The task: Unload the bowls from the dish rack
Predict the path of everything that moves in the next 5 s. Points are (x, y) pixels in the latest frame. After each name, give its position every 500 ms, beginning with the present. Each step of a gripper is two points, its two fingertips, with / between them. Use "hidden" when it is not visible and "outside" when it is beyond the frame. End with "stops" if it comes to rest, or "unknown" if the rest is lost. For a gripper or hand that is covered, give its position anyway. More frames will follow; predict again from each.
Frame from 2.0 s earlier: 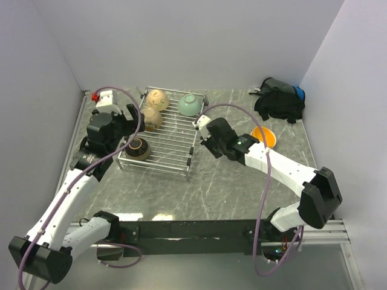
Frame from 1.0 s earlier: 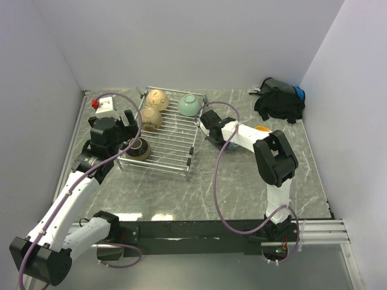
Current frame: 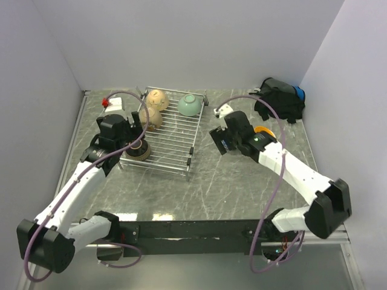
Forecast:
dark brown bowl: (138, 149) (138, 149) (138, 149) (142, 148) (149, 141) (149, 136) (149, 135) (149, 134) hidden hidden hidden
robot's left gripper: (118, 129)/(140, 126) (124, 140)/(146, 136) (127, 148)/(148, 143) (136, 144)/(156, 139) (141, 128)/(161, 126) (149, 135)/(166, 145) (152, 134)/(167, 145) (151, 132)/(166, 142) (147, 132)/(162, 140) (146, 132)/(161, 141) (146, 133)/(157, 140)
robot's right gripper: (221, 144)/(239, 134) (221, 154)/(240, 146) (218, 157)/(236, 149) (217, 157)/(235, 148) (217, 157)/(235, 148) (217, 157)/(235, 148) (217, 159)/(235, 150) stops

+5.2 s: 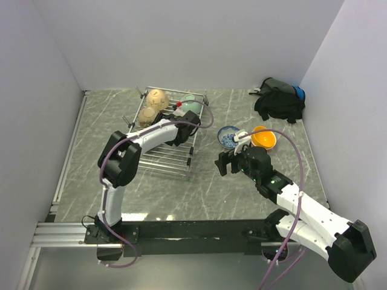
dark brown bowl: hidden (154, 133) (162, 130) (175, 128) (182, 128) (195, 136) (217, 149) (240, 162) (239, 163) stops
robot's left gripper: (146, 133)/(158, 139) (147, 128)/(162, 131) (155, 123)/(172, 122) (168, 127)/(183, 124) (172, 127)/(186, 123) (160, 124)/(178, 120) (119, 126)/(144, 125) (111, 130)/(136, 127) (112, 131)/(137, 128) (118, 131)/(142, 130) (137, 127)/(158, 131)
robot's right gripper: (215, 161)/(233, 152) (208, 160)/(223, 149) (193, 152)/(205, 139) (179, 142)/(189, 127) (176, 140)/(177, 140) (187, 147)/(187, 146) (218, 161)/(220, 160) (230, 169)/(231, 168) (229, 171)/(231, 170) (218, 173)/(232, 164) (214, 160)/(232, 151)

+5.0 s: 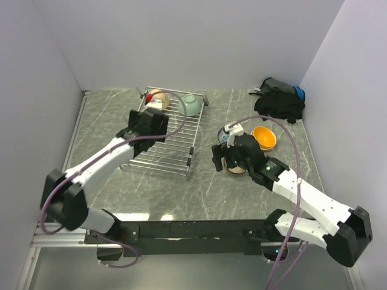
tan bowl with white interior: hidden hidden (150, 118) (149, 117) (149, 117) (149, 117) (149, 118) (154, 122) (160, 128) (168, 128) (173, 128)
robot's left gripper: (136, 128)/(158, 132) (147, 113)/(165, 121) (149, 112)/(164, 122) (148, 112)/(162, 122) (148, 112)/(161, 123) (149, 112)/(161, 123) (149, 114)/(160, 123) (150, 115)/(164, 120) (156, 122)/(171, 124) (162, 120)/(178, 120) (167, 121)/(182, 120)
robot's right gripper: (213, 159)/(232, 150) (214, 159)/(232, 151) (211, 160)/(229, 151) (210, 161)/(227, 152) (209, 162)/(226, 152) (208, 162)/(225, 152) (208, 163)/(224, 152) (202, 162)/(217, 151) (189, 152)/(203, 143) (172, 144)/(183, 134) (168, 141)/(177, 131)

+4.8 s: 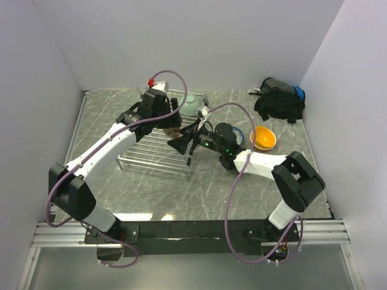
tan bowl with white interior: (172, 127) (174, 128) (184, 128) (225, 139) (255, 154) (273, 166) (268, 165) (268, 165) hidden hidden hidden
robot's left gripper: (165, 122)/(181, 120) (168, 123)/(183, 121) (162, 119)/(182, 118) (121, 117)/(145, 115) (114, 125)/(139, 124) (113, 125)/(138, 123) (113, 125)/(138, 123) (120, 126)/(144, 126) (136, 110)/(158, 110) (141, 92)/(160, 90) (147, 94)/(165, 92)
robot's right gripper: (168, 141)/(178, 131) (171, 138)/(172, 136) (177, 139)/(177, 138) (213, 149)/(214, 149) (259, 156)/(261, 156) (260, 167)/(261, 167) (253, 166)/(263, 166) (244, 149)/(265, 147) (232, 152)/(252, 147) (225, 157)/(242, 150) (221, 159)/(238, 151)

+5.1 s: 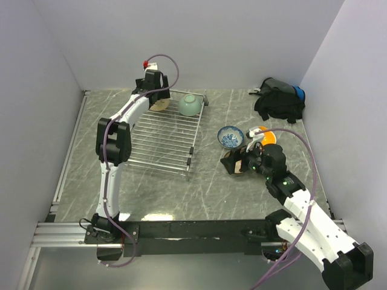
cream yellow bowl: (158, 101) (154, 108) (151, 119) (151, 120) (148, 119) (148, 118) (148, 118) (148, 118) (150, 118) (152, 118) (158, 118)
robot's left gripper: (147, 96)/(165, 94) (143, 102)/(159, 100) (134, 113)/(153, 111) (145, 106)/(164, 110) (150, 110)/(165, 120) (153, 112)/(166, 123) (149, 113)/(162, 123) (149, 113)/(161, 123) (150, 114)/(162, 123) (149, 110)/(164, 115) (151, 110)/(168, 111)
robot's right gripper: (221, 159)/(237, 151) (220, 162)/(236, 154) (219, 161)/(235, 153) (219, 162)/(235, 153) (219, 163)/(234, 154) (219, 163)/(234, 154) (219, 164)/(234, 155) (219, 164)/(234, 155) (218, 163)/(233, 154) (206, 156)/(217, 144) (183, 142)/(190, 129)

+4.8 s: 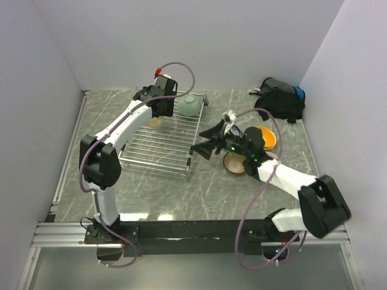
cream yellow bowl: (154, 118) (162, 118) (167, 120) (173, 121) (221, 131) (261, 137) (278, 146) (291, 152) (290, 151) hidden hidden
robot's left gripper: (148, 110)/(165, 112) (155, 109)/(172, 109) (159, 111)/(176, 109) (162, 114)/(180, 110) (124, 99)/(149, 97) (114, 109)/(139, 107) (113, 109)/(139, 107) (113, 108)/(139, 107) (116, 108)/(141, 107) (127, 113)/(151, 114) (148, 103)/(170, 105)
robot's right gripper: (191, 146)/(199, 134) (173, 136)/(180, 125) (165, 127)/(169, 118) (172, 128)/(172, 128) (206, 138)/(206, 138) (271, 134)/(272, 134) (283, 148)/(284, 148) (278, 150)/(285, 151) (268, 137)/(288, 139) (225, 117)/(245, 112) (221, 132)/(240, 125)

